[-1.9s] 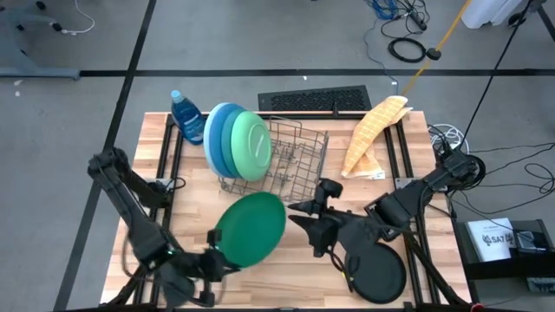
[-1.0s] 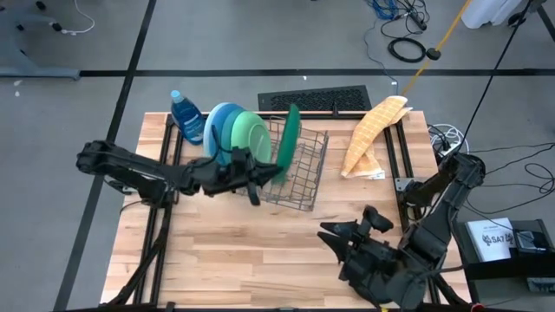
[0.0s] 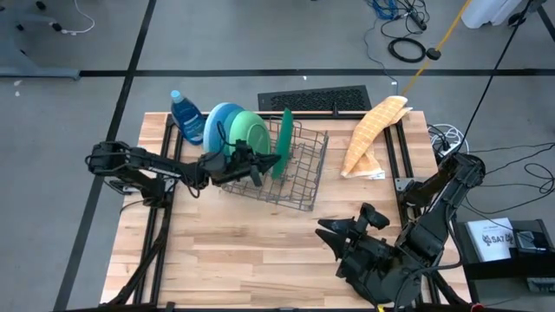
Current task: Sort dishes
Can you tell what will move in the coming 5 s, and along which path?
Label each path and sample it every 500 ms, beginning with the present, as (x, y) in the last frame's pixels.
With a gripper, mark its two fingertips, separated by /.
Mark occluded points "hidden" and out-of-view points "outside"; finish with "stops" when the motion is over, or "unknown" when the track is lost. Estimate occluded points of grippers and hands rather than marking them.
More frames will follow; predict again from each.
dark green plate: (283, 144) (283, 145) (284, 145) (293, 149) (297, 151) (297, 151) (290, 148) (277, 146) (259, 147) stops
robot's left gripper: (280, 157)/(280, 157) (280, 154)/(280, 154) (279, 156)/(280, 158) (278, 155)/(279, 158) (276, 156)/(276, 158) (258, 156)/(258, 161) (251, 164)/(251, 169) (250, 169)/(250, 174) (250, 176)/(250, 181) (253, 194)/(253, 199) (250, 212)/(250, 218)
robot's right gripper: (317, 229)/(320, 221) (318, 228)/(320, 220) (315, 221)/(317, 213) (308, 164)/(308, 163) (324, 151)/(324, 151) (336, 144)/(336, 144) (313, 138)/(313, 138) (289, 132)/(289, 132) (273, 139)/(273, 139) (311, 180)/(311, 172) (353, 240)/(353, 231)

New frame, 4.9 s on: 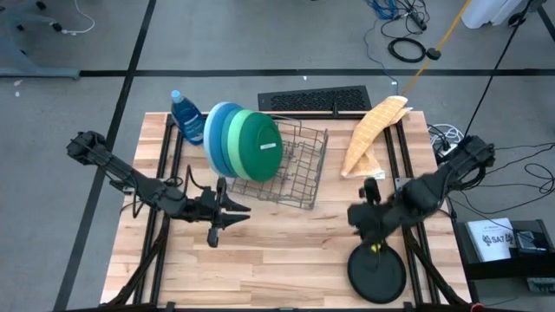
black plate: (376, 272) (376, 272) (377, 272) (368, 270) (342, 268) (314, 257) (296, 249) (289, 253) (289, 229) (283, 174) (281, 149)
robot's left gripper: (251, 211)/(250, 216) (250, 211)/(249, 217) (250, 209)/(249, 215) (250, 204)/(250, 210) (250, 203)/(250, 210) (255, 210)/(254, 216) (259, 222)/(254, 234) (264, 235)/(259, 247) (261, 242)/(261, 243) (270, 185)/(270, 185) (276, 153)/(276, 153)
robot's right gripper: (352, 233)/(351, 224) (349, 275)/(349, 265) (353, 293)/(357, 283) (355, 290)/(359, 281) (352, 287)/(352, 286) (327, 289)/(327, 289) (325, 276)/(325, 276) (319, 268)/(319, 268) (313, 248)/(309, 238) (336, 211)/(334, 195) (333, 211)/(331, 195)

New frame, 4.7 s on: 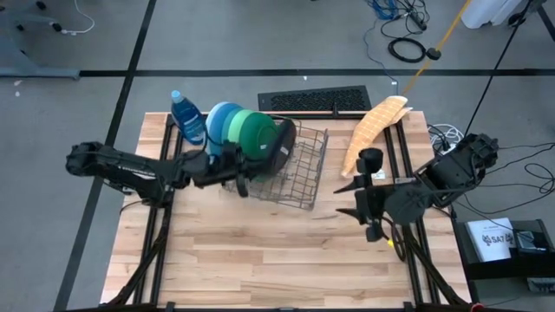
robot's left gripper: (272, 163)/(272, 163) (284, 156)/(284, 156) (286, 155)/(286, 155) (288, 156)/(288, 156) (287, 158)/(289, 159) (286, 157)/(290, 161) (287, 161)/(291, 165) (287, 164)/(290, 168) (280, 160)/(284, 165) (277, 160)/(280, 164) (267, 163)/(269, 170)
robot's right gripper: (337, 210)/(335, 194) (327, 215)/(325, 200) (325, 218)/(324, 203) (325, 220)/(323, 204) (324, 221)/(323, 206) (304, 215)/(303, 201) (291, 178)/(292, 166) (281, 144)/(281, 140) (274, 141)/(274, 141) (275, 138)/(275, 138) (279, 133)/(279, 133)

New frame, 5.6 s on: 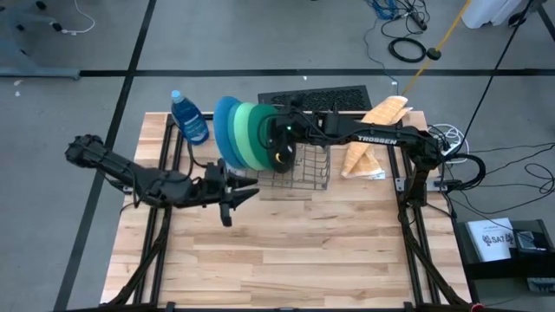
robot's left gripper: (258, 181)/(260, 189) (251, 182)/(254, 191) (239, 191)/(239, 192) (228, 189)/(228, 189) (234, 184)/(234, 184) (228, 182)/(228, 182) (226, 182)/(226, 182) (221, 182)/(221, 182) stops
robot's right gripper: (271, 128)/(271, 128) (266, 139)/(266, 139) (283, 169)/(283, 169) (337, 183)/(337, 183) (348, 183)/(348, 183) stops

